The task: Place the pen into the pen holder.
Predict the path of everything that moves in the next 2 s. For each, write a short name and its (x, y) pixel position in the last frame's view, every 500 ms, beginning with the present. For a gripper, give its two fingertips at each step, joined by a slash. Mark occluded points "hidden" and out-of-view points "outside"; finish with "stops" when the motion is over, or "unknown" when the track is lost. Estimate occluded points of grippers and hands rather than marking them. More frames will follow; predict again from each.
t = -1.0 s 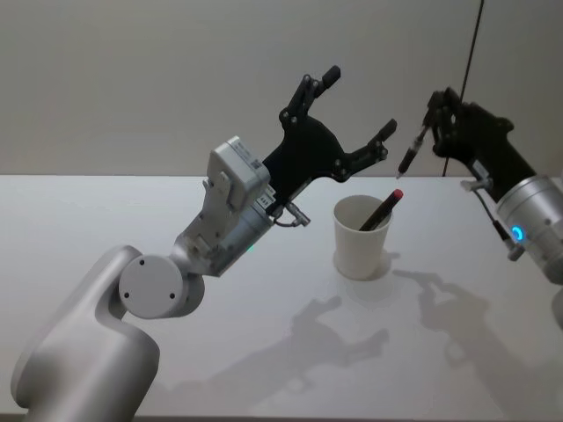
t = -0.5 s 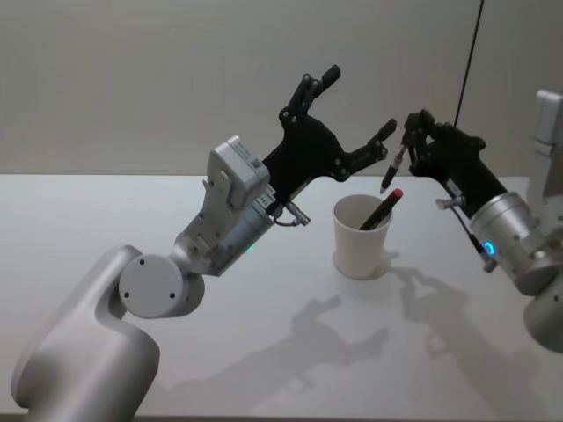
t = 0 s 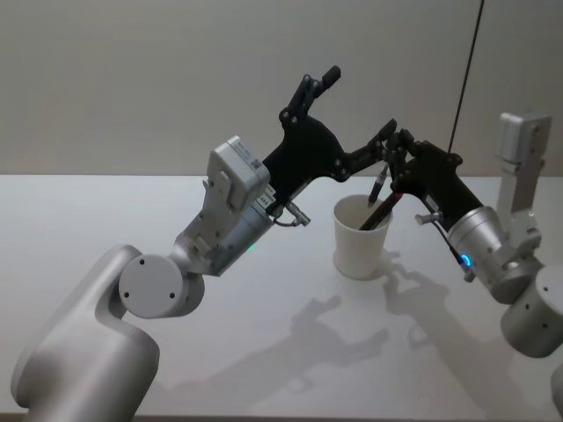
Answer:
pen with black grip: (383, 175) (377, 203) (373, 225) stops
right gripper: (393, 135)/(403, 131) (372, 146)/(399, 135) (354, 155)/(397, 139) (348, 157)/(400, 138) (343, 159)/(403, 137)

